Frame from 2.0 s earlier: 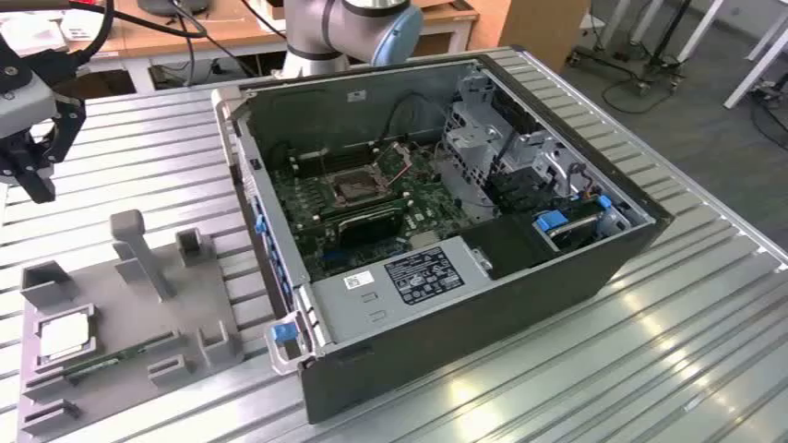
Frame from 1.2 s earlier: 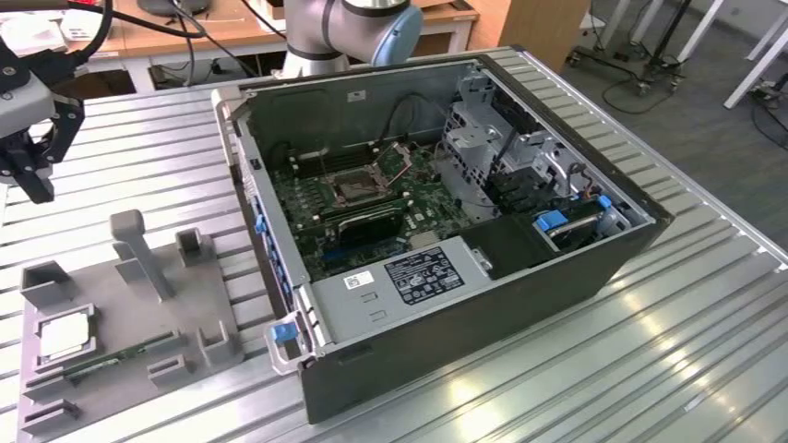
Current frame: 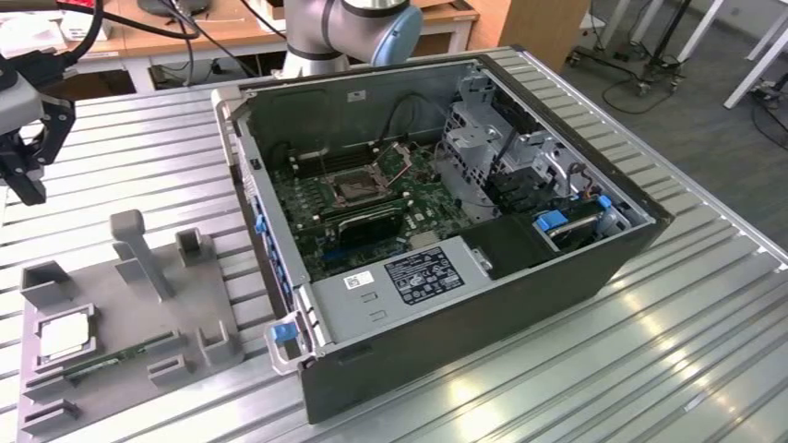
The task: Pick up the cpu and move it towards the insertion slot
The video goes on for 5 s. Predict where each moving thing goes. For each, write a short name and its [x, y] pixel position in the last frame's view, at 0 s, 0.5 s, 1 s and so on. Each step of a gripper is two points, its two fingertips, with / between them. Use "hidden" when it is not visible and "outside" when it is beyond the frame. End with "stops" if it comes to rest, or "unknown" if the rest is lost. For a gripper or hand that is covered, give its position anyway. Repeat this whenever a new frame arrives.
gripper: [120, 262]/[119, 262] [117, 263]/[116, 263] [114, 264]/[113, 264] [110, 265]/[109, 265] [105, 266]/[104, 266] [96, 269]/[95, 269] [88, 271]/[87, 272] stops

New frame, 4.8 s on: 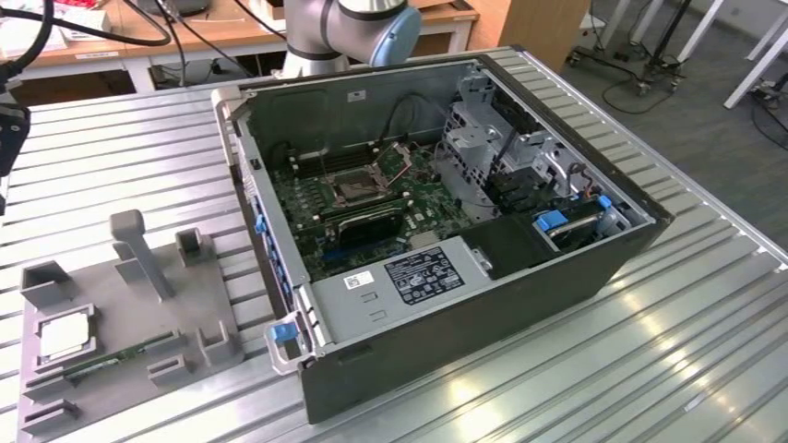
gripper: [85, 275]/[84, 275] [85, 279]/[84, 280] [85, 283]/[84, 284] [85, 284]/[84, 284] [85, 284]/[85, 285] [87, 286]/[86, 286] [88, 289]/[88, 289] [90, 291]/[90, 291] stops

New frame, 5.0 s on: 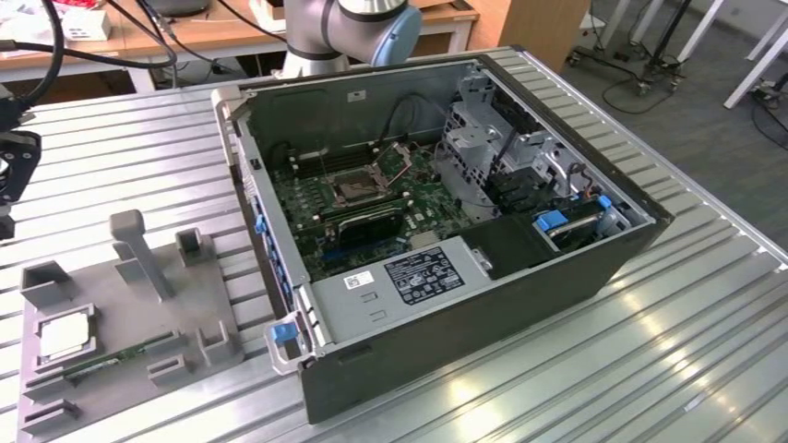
gripper: [92, 295]/[92, 295] [92, 297]/[92, 298] [92, 302]/[92, 302] [93, 303]/[92, 303] [91, 305]/[90, 305] [91, 307]/[90, 307] [93, 311]/[92, 311] [96, 315]/[95, 315] [100, 320]/[99, 320] stops

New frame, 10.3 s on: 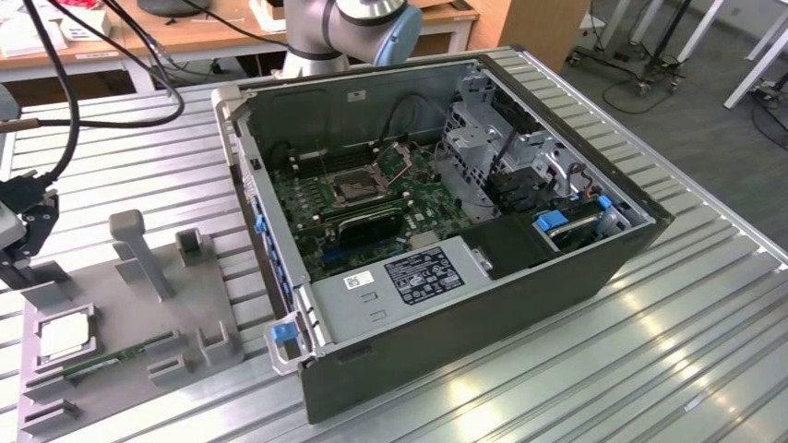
gripper: [102, 337]/[101, 337] [102, 338]/[102, 339] [104, 340]/[103, 340] [105, 341]/[104, 341] [105, 342]/[104, 342] [106, 343]/[106, 343] [107, 345]/[107, 345] [108, 346]/[108, 346] stops

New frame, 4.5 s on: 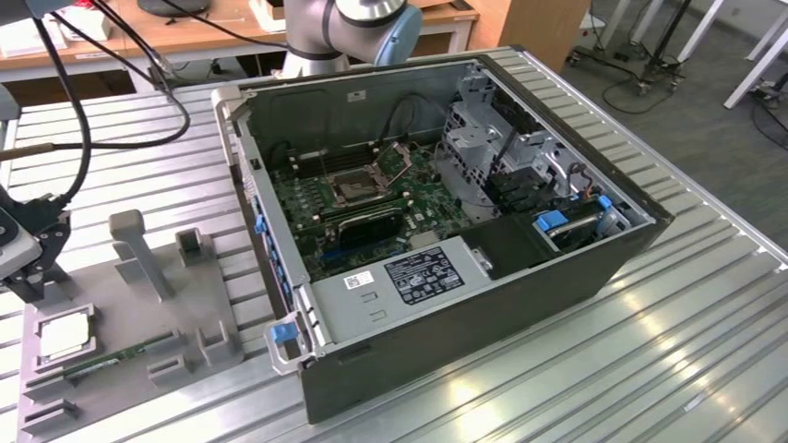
gripper: [110, 348]/[109, 348] [110, 351]/[109, 351] [110, 354]/[110, 354] [111, 357]/[110, 357] [112, 360]/[111, 360] [113, 361]/[112, 361] [113, 361]/[112, 361] [113, 362]/[113, 362] stops

